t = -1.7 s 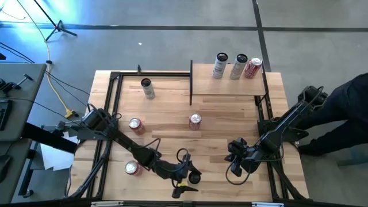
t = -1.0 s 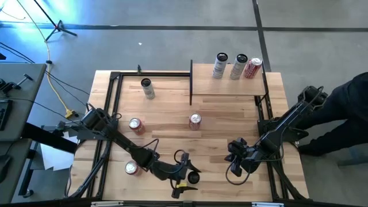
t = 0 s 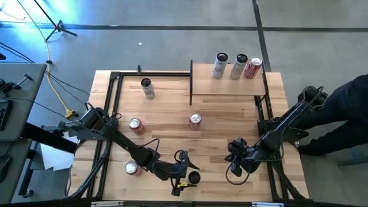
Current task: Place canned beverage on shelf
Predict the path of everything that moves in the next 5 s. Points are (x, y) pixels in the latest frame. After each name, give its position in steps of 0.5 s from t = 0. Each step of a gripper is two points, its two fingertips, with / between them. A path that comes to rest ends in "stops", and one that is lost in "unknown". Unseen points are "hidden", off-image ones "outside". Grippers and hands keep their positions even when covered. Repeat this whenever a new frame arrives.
slim silver can with black top: (194, 178) (194, 177) (194, 177) (194, 177) (192, 167) (190, 158) (189, 148) (183, 137) (178, 127) (176, 124) (175, 122)
robot's left gripper: (200, 171)/(198, 186) (200, 171)/(198, 186) (198, 172)/(196, 187) (199, 172)/(197, 184) (197, 171)/(195, 180) (190, 153)/(188, 162) (193, 142)/(188, 149) (190, 136)/(186, 143) (182, 120)/(180, 128) (177, 116)/(175, 124) (178, 116)/(175, 124)

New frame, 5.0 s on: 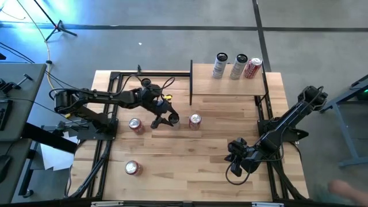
robot's left gripper: (178, 116)/(175, 124) (180, 118)/(176, 125) (180, 117)/(176, 126) (174, 109)/(171, 119) (160, 104)/(156, 115) (159, 106)/(153, 116) (159, 104)/(154, 115) (159, 103)/(154, 116) (159, 103)/(154, 116) (152, 102)/(148, 115) (143, 97)/(141, 110)
robot's right gripper: (225, 160)/(225, 160) (225, 160)/(225, 160) (225, 160)/(225, 160) (225, 160)/(225, 160) (225, 160)/(225, 160) (224, 159)/(224, 159) (218, 150)/(218, 150) (214, 131)/(214, 131) (211, 124)/(211, 124) (200, 131)/(201, 132) (197, 137)/(201, 135)

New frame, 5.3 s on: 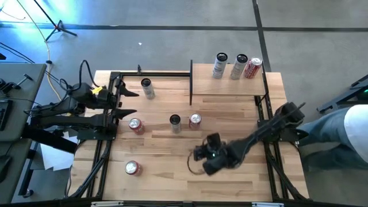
robot's left gripper: (140, 96)/(138, 110) (140, 97)/(137, 111) (140, 97)/(138, 111) (141, 92)/(141, 105) (140, 87)/(143, 99) stops
robot's right gripper: (196, 146)/(201, 145) (196, 147)/(202, 145) (193, 133)/(199, 131) (191, 127)/(197, 125) (189, 125)/(195, 123) (189, 129)/(194, 126) (191, 129)/(197, 126) (190, 135)/(195, 132) (191, 135)/(197, 132) (189, 132)/(195, 129) (187, 126)/(194, 124)

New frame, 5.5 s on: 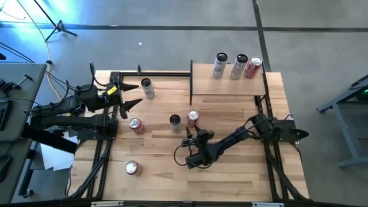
red soda can: (193, 119) (193, 118) (193, 118) (193, 117) (193, 117) (193, 117) (194, 118) (193, 117) (195, 115) (204, 109) (219, 101)
robot's right gripper: (187, 127)/(194, 126) (188, 124)/(195, 121) (189, 122)/(196, 120) (186, 122)/(199, 118) (186, 117)/(200, 113) (186, 113)/(200, 110) (187, 112)/(197, 111) (184, 115)/(194, 113) (189, 108)/(200, 106) (197, 103)/(208, 102) (214, 94)/(225, 93)

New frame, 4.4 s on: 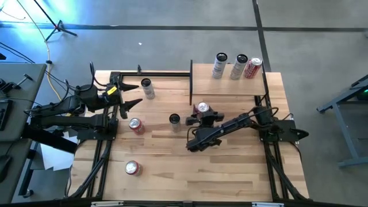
red soda can: (201, 110) (216, 102) (228, 97) (240, 91) (252, 86) (254, 83) stops
robot's right gripper: (195, 105)/(206, 103) (210, 96)/(221, 94) (229, 91)/(240, 90) (241, 86)/(252, 86) (248, 80)/(259, 82) (250, 76)/(261, 79) (250, 75)/(261, 79) (251, 77)/(262, 80) (254, 75)/(265, 79) (252, 73)/(263, 77) (251, 74)/(263, 79)

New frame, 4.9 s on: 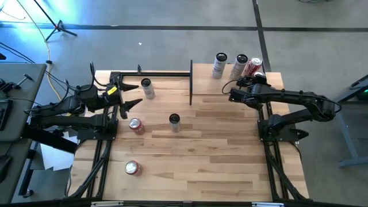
robot's right gripper: (251, 74)/(263, 79) (250, 75)/(262, 80) (248, 76)/(263, 81) (247, 80)/(262, 85) (245, 87)/(260, 91) (239, 102)/(253, 106) (219, 119)/(231, 121) (195, 122)/(207, 120) (182, 127)/(196, 121) (181, 136)/(195, 128) (175, 133)/(188, 125)

